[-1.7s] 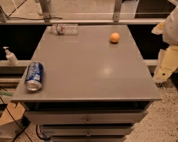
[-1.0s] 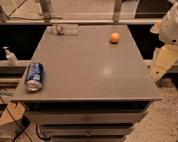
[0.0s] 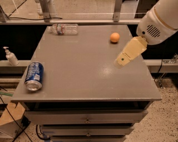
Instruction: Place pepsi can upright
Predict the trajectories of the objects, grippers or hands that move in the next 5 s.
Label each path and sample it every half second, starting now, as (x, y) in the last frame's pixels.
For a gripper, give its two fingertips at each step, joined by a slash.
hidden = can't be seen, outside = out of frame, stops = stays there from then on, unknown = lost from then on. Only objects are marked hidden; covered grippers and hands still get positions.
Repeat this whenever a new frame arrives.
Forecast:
robot gripper with yellow fingers: (117, 66)/(140, 30) (107, 65)/(129, 30) (97, 65)/(118, 30) (73, 68)/(93, 32) (65, 69)/(85, 33) (54, 67)/(78, 35) (41, 66)/(67, 39) (27, 67)/(57, 44) (16, 70)/(50, 49) (10, 73)/(48, 54) (16, 76)/(53, 59)

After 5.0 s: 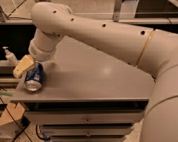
blue Pepsi can: (34, 76) (37, 73) (37, 71) (36, 68) (34, 60) (38, 47) (40, 41) (40, 41) (41, 45) (43, 49) (46, 51)
robot gripper with yellow fingers: (16, 76)/(53, 59) (26, 76)/(48, 64) (28, 73)/(44, 64) (27, 70)/(41, 61) (25, 61)/(36, 53) (29, 47)/(39, 39) (31, 42)/(41, 32) (33, 43)/(43, 32) (34, 48)/(44, 35) (37, 53)/(47, 38) (40, 55)/(50, 40)

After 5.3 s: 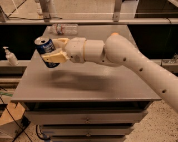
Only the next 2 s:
blue Pepsi can: (47, 52) (49, 53) (53, 59) (50, 74) (32, 98)
robot gripper with yellow fingers: (41, 56)/(51, 41) (43, 57)/(54, 43) (42, 66)/(59, 42) (41, 74)/(64, 40) (40, 75)/(64, 41)

